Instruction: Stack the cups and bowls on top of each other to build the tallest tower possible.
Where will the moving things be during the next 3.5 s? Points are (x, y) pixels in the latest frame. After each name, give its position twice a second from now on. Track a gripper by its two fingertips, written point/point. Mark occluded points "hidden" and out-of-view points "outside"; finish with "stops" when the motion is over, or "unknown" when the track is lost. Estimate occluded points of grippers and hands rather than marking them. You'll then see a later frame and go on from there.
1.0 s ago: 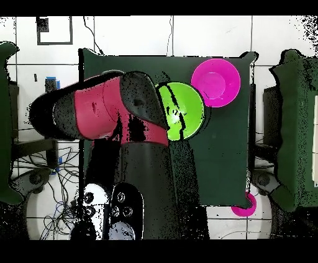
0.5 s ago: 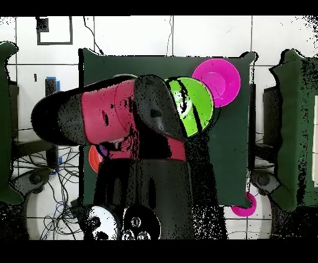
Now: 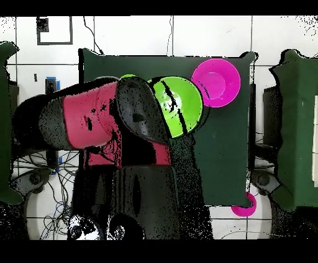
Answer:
large green bowl: (172, 107) (151, 107) (134, 108) (122, 113) (111, 116) (110, 115) (110, 122) (104, 128)
gripper: (152, 121)/(152, 121) (132, 122)/(132, 122) (116, 124)/(116, 124) (107, 128)/(107, 128) (95, 131)/(95, 131) (92, 128)/(92, 128) (93, 133)/(93, 133) (87, 143)/(87, 143)

